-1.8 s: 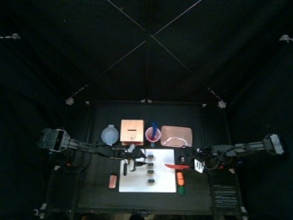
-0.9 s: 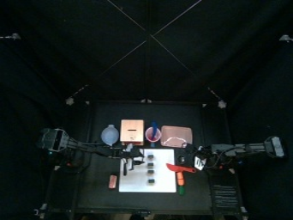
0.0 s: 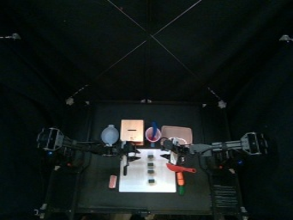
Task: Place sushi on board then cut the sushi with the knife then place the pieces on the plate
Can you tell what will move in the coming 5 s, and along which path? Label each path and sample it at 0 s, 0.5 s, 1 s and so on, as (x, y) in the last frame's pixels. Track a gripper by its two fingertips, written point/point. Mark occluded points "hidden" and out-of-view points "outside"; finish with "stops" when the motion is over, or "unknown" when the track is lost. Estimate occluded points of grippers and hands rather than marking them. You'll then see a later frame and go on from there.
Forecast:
dark green sushi piece: (151, 157) (151, 157) (151, 157) (152, 156) (158, 152) (164, 141) (167, 137) stops
right gripper: (160, 156)/(161, 148) (154, 158)/(155, 151) (150, 160)/(151, 154) (151, 159)/(151, 154) (157, 154)/(158, 149) (163, 143)/(164, 139) (166, 140)/(168, 134) (161, 147)/(164, 140) (154, 160)/(155, 153) (151, 167)/(151, 160) (150, 167)/(151, 162)

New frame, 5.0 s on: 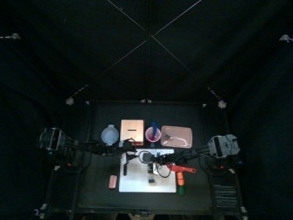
dark green sushi piece: (151, 165) (159, 156) (166, 147) (174, 137) (176, 137) hidden hidden (176, 137) stops
dark green sushi piece: (151, 172) (151, 172) (151, 172) (151, 172) (151, 172) (151, 172) (151, 172) (151, 172) (151, 172) (151, 172) (155, 166)
right gripper: (150, 167)/(150, 163) (158, 158)/(159, 154) (165, 149)/(167, 145) (173, 139)/(175, 135) (173, 140)/(176, 134) (167, 145)/(170, 139) (160, 158)/(162, 151) (153, 172)/(153, 165) (151, 175)/(151, 169) (150, 175)/(150, 170) (154, 168)/(154, 164)

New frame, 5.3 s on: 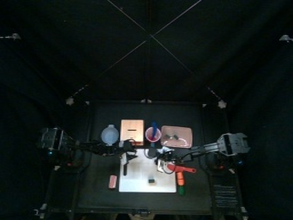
dark green sushi piece: (157, 162) (175, 143) (182, 134) (183, 135) (183, 135) (183, 135) (183, 135) (183, 135) (183, 135) (183, 135) hidden
dark green sushi piece: (152, 181) (152, 181) (152, 181) (152, 181) (152, 181) (152, 181) (152, 181) (153, 180) (159, 171) (173, 149) (181, 143)
right gripper: (156, 164)/(157, 160) (173, 145)/(175, 141) (180, 136)/(183, 132) (179, 138)/(183, 132) (167, 154)/(169, 146) (156, 176)/(156, 168) (152, 182)/(152, 176) (153, 182)/(152, 177) (158, 173)/(158, 169) (172, 151)/(174, 148) (180, 144)/(182, 141)

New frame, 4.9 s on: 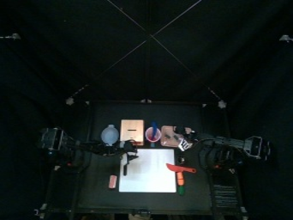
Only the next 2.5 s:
right gripper: (179, 145)/(182, 141) (181, 143)/(184, 140) (177, 144)/(181, 137) (172, 144)/(175, 137) (171, 146)/(174, 138) (172, 147)/(174, 140)

